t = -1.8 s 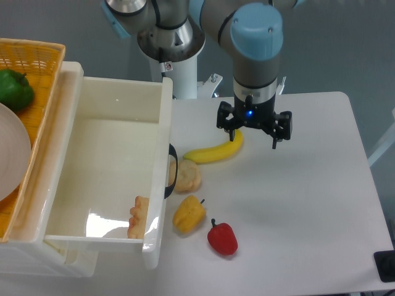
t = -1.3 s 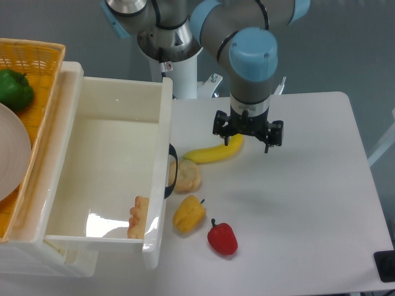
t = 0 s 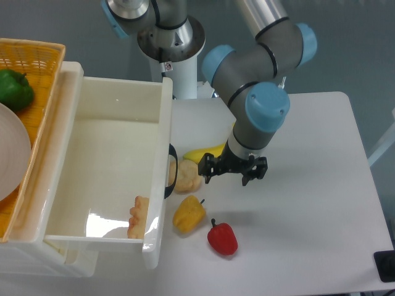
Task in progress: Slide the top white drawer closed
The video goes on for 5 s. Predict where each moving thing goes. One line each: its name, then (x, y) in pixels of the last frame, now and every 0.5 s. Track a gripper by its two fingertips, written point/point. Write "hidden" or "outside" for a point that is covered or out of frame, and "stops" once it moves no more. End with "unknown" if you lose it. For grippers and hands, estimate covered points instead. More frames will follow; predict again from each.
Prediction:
white drawer with black handle: (107, 168) (107, 168) (107, 168) (107, 168) (107, 168) (105, 166) (100, 164) (94, 165) (87, 166) (78, 166) (67, 166)
ridged tan pastry: (139, 218) (139, 218) (139, 218) (139, 218) (139, 218) (139, 216) (134, 214) (127, 214) (118, 215) (108, 216) (95, 216)
gripper: (242, 183)/(207, 181) (233, 192)/(199, 190) (224, 196)/(190, 192) (221, 196)/(187, 192) (220, 195)/(186, 191) (219, 193)/(184, 189) (215, 193)/(180, 188) (210, 193)/(175, 188) (202, 194)/(167, 188) (195, 195)/(160, 189) (182, 197)/(146, 190)

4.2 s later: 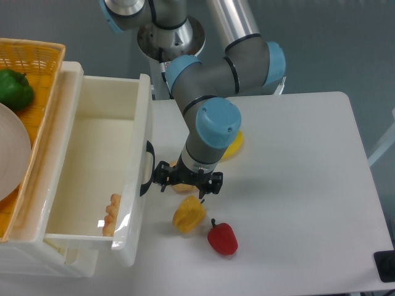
white drawer with black handle: (85, 166) (73, 166) (63, 166) (53, 166) (43, 165) (38, 165) (32, 164) (28, 164) (26, 163) stops
ridged tan pastry: (115, 216) (102, 216) (91, 216) (81, 216) (72, 215) hidden hidden hidden hidden hidden hidden
gripper: (200, 195)/(165, 189) (190, 196)/(155, 189) (179, 198)/(144, 190) (169, 198)/(133, 190) (162, 198)/(127, 189) (158, 198)/(122, 189) (153, 198)/(118, 189) (149, 198)/(114, 189) stops

